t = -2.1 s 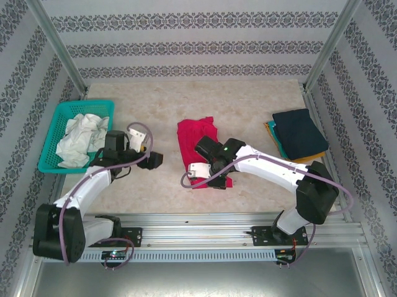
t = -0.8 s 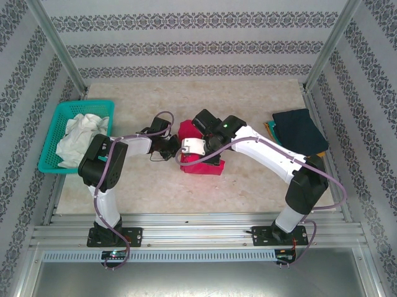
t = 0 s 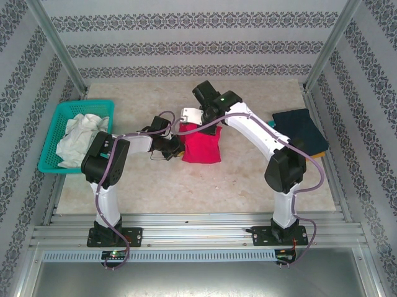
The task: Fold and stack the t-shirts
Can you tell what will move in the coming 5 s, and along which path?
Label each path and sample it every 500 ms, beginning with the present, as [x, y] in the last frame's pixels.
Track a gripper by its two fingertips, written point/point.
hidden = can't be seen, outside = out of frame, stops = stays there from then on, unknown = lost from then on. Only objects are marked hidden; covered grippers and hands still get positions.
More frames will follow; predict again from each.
robot's left gripper: [185, 152]/[185, 152] [185, 152]/[185, 152] [185, 152]/[185, 152] [179, 156]/[180, 154] [167, 149]/[181, 141] [176, 150]/[185, 145] [168, 156]/[179, 149] [171, 150]/[187, 138] [184, 152]/[195, 143] [193, 147]/[196, 144] [192, 148]/[195, 145]
robot's right gripper: [202, 127]/[202, 127] [197, 122]/[197, 122] [198, 123]/[198, 123] [198, 120]/[208, 105] [205, 128]/[223, 126] [203, 134]/[218, 137] [212, 136]/[223, 140] [210, 132]/[223, 137] [207, 135]/[217, 141] [204, 137]/[213, 143] [206, 135]/[217, 141]

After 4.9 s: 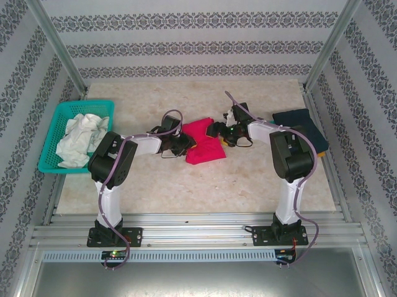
red t-shirt: [203, 141] [201, 141] [201, 141] [227, 137] [251, 130] [274, 124] [289, 120] [293, 121] [297, 122] [299, 124] [300, 127]
robot's left gripper: [192, 148]/[195, 146] [192, 149]/[195, 146] [189, 149]/[198, 140] [171, 144]/[188, 139] [180, 139]/[198, 142] [189, 137]/[205, 144] stops
robot's right gripper: [207, 135]/[219, 142] [196, 136]/[204, 141] [200, 138]/[201, 139] [227, 132]/[228, 132] [264, 135]/[266, 134] [284, 124]/[285, 124] [292, 116]/[294, 116] [297, 117]/[299, 117] [300, 117]/[302, 117] [301, 119]/[303, 119] [296, 123]/[313, 122]

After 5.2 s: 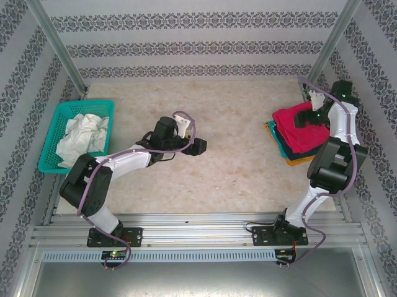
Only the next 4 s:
teal plastic basket: [77, 136] [77, 136] [77, 136] [77, 136] [77, 136] [77, 136] [77, 136] [77, 131] [79, 128]
robot's left gripper: [191, 137]/[206, 144] [191, 138]/[207, 144] [191, 140]/[206, 146] [190, 139]/[206, 144] [187, 136]/[203, 142] [157, 134]/[177, 139] [115, 146]/[138, 147] [109, 135]/[131, 135] [118, 128]/[139, 130]
robot's right gripper: [299, 123]/[320, 121] [298, 115]/[318, 115] [290, 126]/[300, 131] [286, 120]/[302, 129] [291, 121]/[307, 133] [279, 126]/[298, 133] [261, 134]/[281, 136] [257, 131]/[277, 132] [258, 132]/[279, 133]

